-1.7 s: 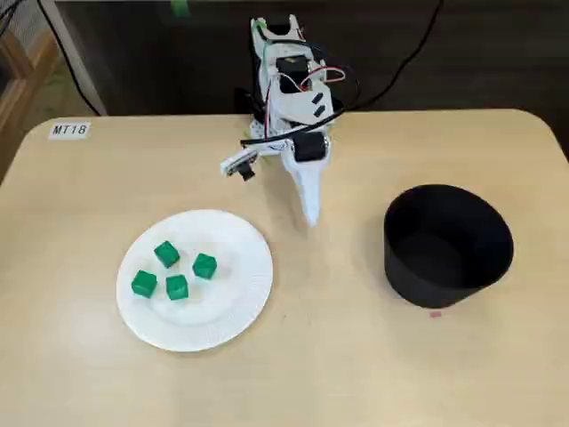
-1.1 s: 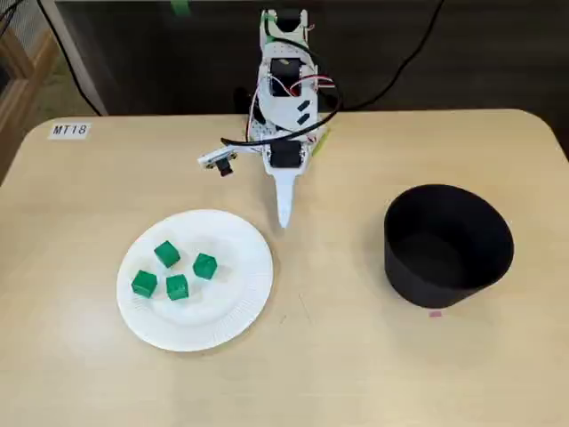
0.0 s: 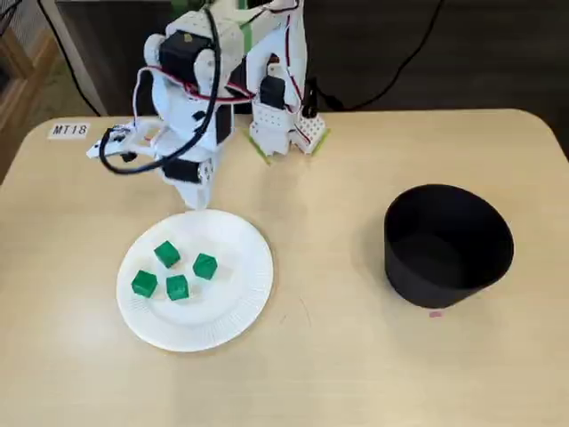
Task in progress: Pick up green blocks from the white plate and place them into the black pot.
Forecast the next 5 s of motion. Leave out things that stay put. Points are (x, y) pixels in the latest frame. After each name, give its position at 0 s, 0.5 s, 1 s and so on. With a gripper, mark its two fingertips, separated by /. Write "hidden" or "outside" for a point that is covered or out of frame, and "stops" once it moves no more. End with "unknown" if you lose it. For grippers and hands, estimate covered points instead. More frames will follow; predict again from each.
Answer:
green block: (177, 287) (177, 287) (177, 287) (177, 287) (177, 286) (176, 285) (172, 262) (276, 225) (427, 220) (454, 235) (451, 246)
gripper: (202, 208)/(202, 208) (186, 209)/(186, 210) (186, 227)/(181, 265) (181, 256)/(173, 296) (186, 269)/(178, 308) (185, 276)/(178, 305) (171, 276)/(168, 288) (272, 222)/(275, 230) (457, 223)/(471, 225) (439, 223)/(481, 236) (328, 220)/(328, 220)

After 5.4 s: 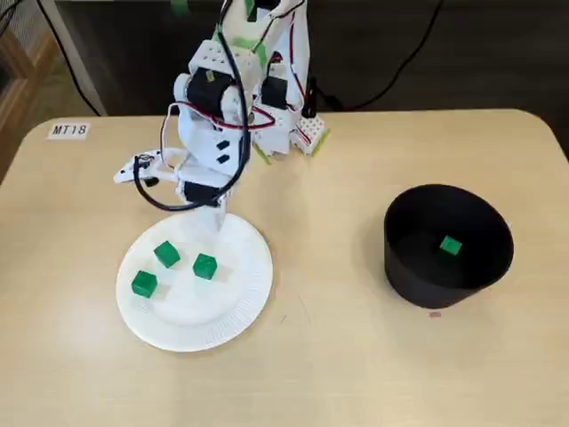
green block: (204, 266) (204, 266) (204, 267) (202, 274) (206, 271) (264, 232) (426, 215) (438, 254) stops
gripper: (219, 231)/(219, 231) (212, 231)/(202, 250) (216, 236)/(202, 263) (210, 256)/(195, 282) (206, 280)/(199, 290) (280, 234)/(278, 239) (427, 221)/(436, 221) (420, 220)/(450, 222) (267, 222)/(267, 222) (198, 219)/(198, 219) (177, 228)/(162, 240)

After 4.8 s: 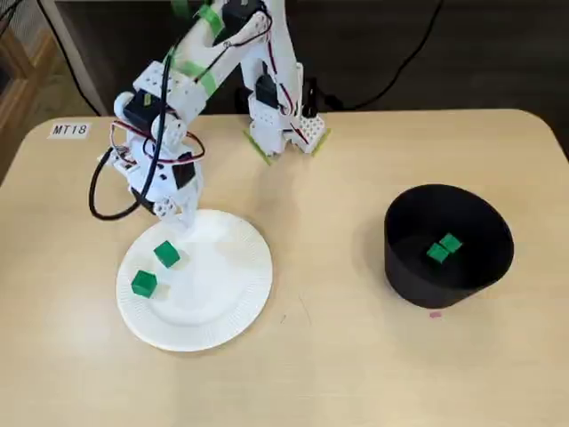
green block: (437, 254) (437, 254) (437, 254) (437, 254) (437, 254) (437, 254) (437, 254) (437, 254) (426, 246) stops
green block: (166, 254) (166, 254) (166, 254) (165, 251) (225, 248) (415, 205) (445, 209) (452, 269) (458, 263) stops
gripper: (186, 226)/(186, 226) (182, 225)/(146, 256) (181, 240)/(150, 268) (178, 248)/(168, 257) (184, 259)/(175, 266) (417, 211)/(426, 209) (448, 212)/(460, 210) (430, 214)/(474, 207) (351, 225)/(351, 225) (198, 227)/(198, 227) (165, 245)/(165, 245)

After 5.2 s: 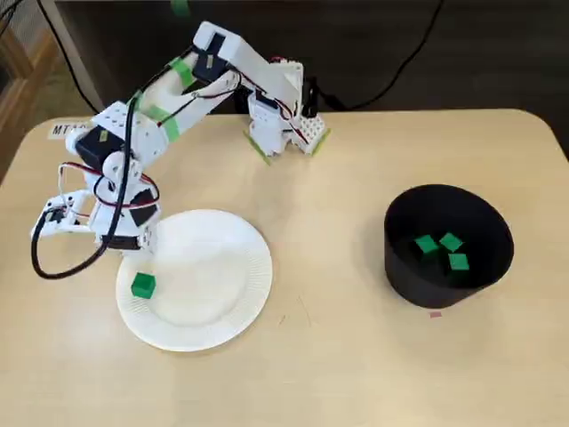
green block: (143, 286) (143, 286) (147, 278) (152, 275) (224, 274) (339, 276) (432, 278) (442, 279) (449, 279) stops
gripper: (154, 253)/(153, 254) (156, 258)/(140, 305) (155, 270)/(142, 297) (155, 277)/(150, 290) (290, 233)/(291, 240) (465, 204)/(477, 203) (441, 218)/(498, 220) (395, 206)/(397, 206) (291, 195)/(291, 195) (294, 214)/(294, 214) (294, 217)/(294, 217)

